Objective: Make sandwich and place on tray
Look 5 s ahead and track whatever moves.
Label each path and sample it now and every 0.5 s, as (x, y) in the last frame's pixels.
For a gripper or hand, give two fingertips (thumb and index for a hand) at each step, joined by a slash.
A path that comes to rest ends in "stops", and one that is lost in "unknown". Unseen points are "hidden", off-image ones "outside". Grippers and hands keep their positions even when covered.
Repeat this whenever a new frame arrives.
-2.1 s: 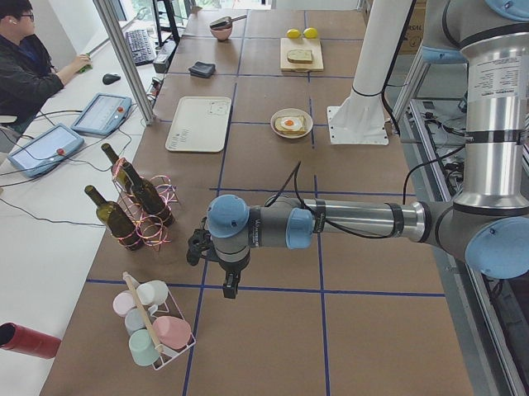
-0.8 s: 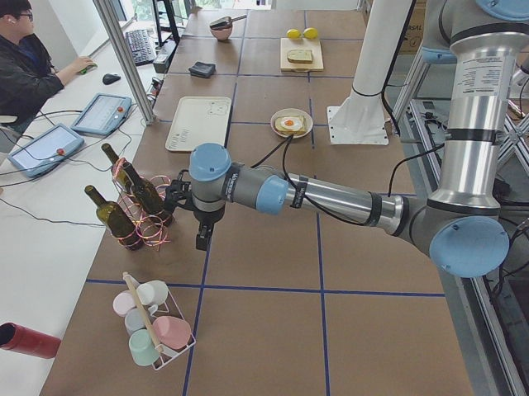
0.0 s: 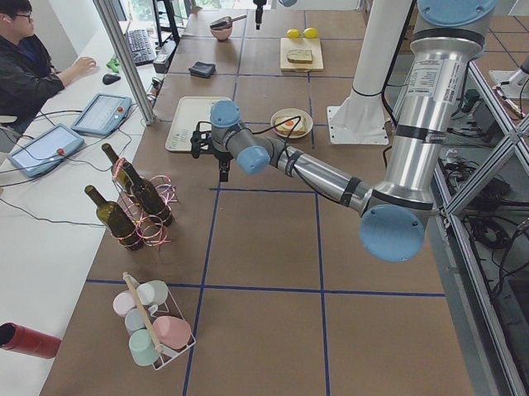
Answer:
plain bread slice: (300, 56) (300, 56) (300, 56) (300, 56) (300, 56) (300, 56) (300, 56) (298, 55) (297, 54) (293, 56) (283, 66)
person's hand: (89, 61)/(96, 64) (94, 62)/(101, 65) (92, 61)/(97, 64) (78, 65)/(84, 66) (65, 69)/(71, 69) stops
robot's left gripper: (224, 180)/(226, 158) (243, 155)/(242, 135) (254, 144)/(251, 125) stops
robot's right gripper: (260, 29)/(262, 23) (279, 40)/(281, 34) (295, 49)/(296, 43) (300, 53)/(300, 47) (302, 54)/(302, 49) (301, 54)/(302, 50) (302, 53)/(302, 50) (302, 53)/(302, 52) (301, 52)/(301, 51) (294, 46)/(294, 45) (281, 52)/(281, 52)

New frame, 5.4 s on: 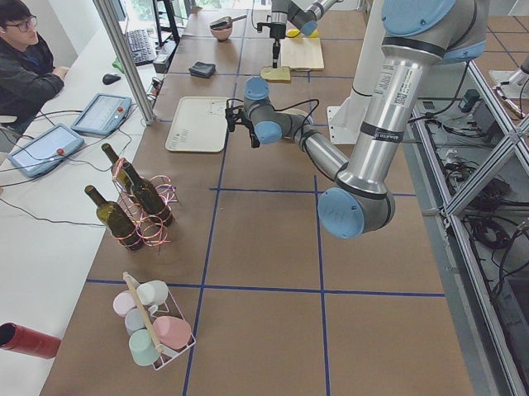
plain bread slice: (275, 74) (283, 93) (291, 112) (289, 116) hidden hidden hidden (290, 120) (290, 120) (287, 118) (281, 112)
round white plate: (292, 123) (292, 123) (292, 123) (292, 123) (292, 123) (292, 123) (292, 123) (292, 123) (292, 123) (289, 120) (284, 115)
bread slice with fried egg: (290, 125) hidden hidden hidden hidden hidden hidden (290, 125) (290, 125) (288, 122) (282, 115)
robot's left gripper: (254, 146)/(250, 127) (254, 147)/(250, 128) (254, 149)/(250, 130) (253, 150)/(249, 132) (258, 148)/(254, 129) (274, 143)/(271, 127) (285, 141)/(283, 131) (291, 140)/(290, 133) (295, 141)/(294, 134) (295, 140)/(295, 136) (296, 132)/(296, 132)
robot's right gripper: (275, 66)/(275, 66) (287, 97)/(287, 96) (289, 109)/(289, 109) (288, 112)/(288, 111) (286, 110)/(285, 106) (275, 91)/(277, 85) (267, 78)/(269, 71) (265, 72)/(267, 65) (266, 70)/(267, 63) stops

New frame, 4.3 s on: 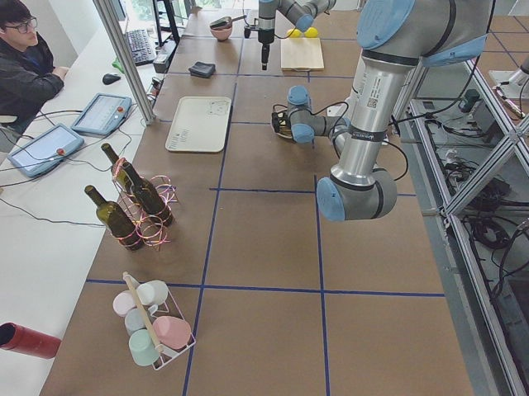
plain bread slice: (290, 120) (284, 114) (278, 108) (272, 102) (246, 104) (219, 108) (204, 112) (203, 114) (202, 117) stops
round white plate: (292, 123) (286, 117) (281, 111) (275, 106) (248, 107) (221, 111) (206, 114) (205, 117) (203, 120) stops
bread slice with fried egg: (290, 125) (285, 118) (279, 112) (274, 106) (247, 108) (220, 112) (205, 116) (204, 119) (203, 121) stops
person's hand: (64, 69)/(69, 69) (64, 69)/(69, 69) (64, 69)/(69, 69) (64, 69)/(69, 69) (64, 69)/(69, 69) (64, 69)/(69, 69) (63, 69)/(69, 69) (63, 69)/(69, 70) (62, 69)/(68, 70) (56, 60)/(60, 62) (44, 41)/(45, 46)
robot's left gripper: (295, 141)/(294, 135) (295, 137)/(295, 136) (297, 126)/(297, 125) (288, 120)/(288, 119) (260, 119)/(259, 118) (229, 122)/(229, 121) (219, 131)/(218, 130) (218, 131)/(217, 129) (220, 137)/(211, 123) (229, 138)/(222, 122) (233, 148)/(232, 130)
robot's right gripper: (266, 70)/(267, 63) (265, 69)/(267, 62) (265, 66)/(267, 59) (268, 57)/(269, 49) (270, 45)/(269, 38) (270, 38)/(268, 30) (269, 36)/(267, 28) (268, 35)/(267, 27) (268, 35)/(267, 27) (267, 30)/(266, 22) (266, 14)/(263, 5)

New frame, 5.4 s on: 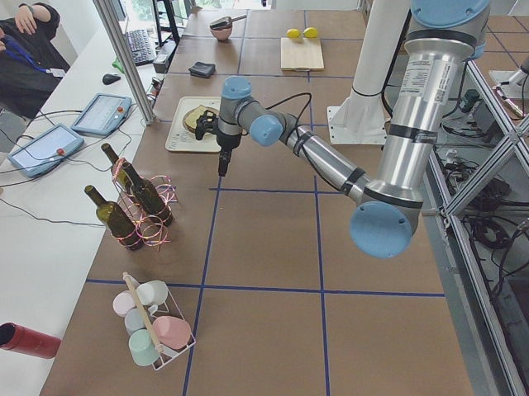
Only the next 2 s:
robot's left gripper: (223, 172)/(227, 154) (218, 229)/(227, 207) (224, 282)/(232, 253) (234, 288)/(240, 259) (235, 288)/(241, 258)

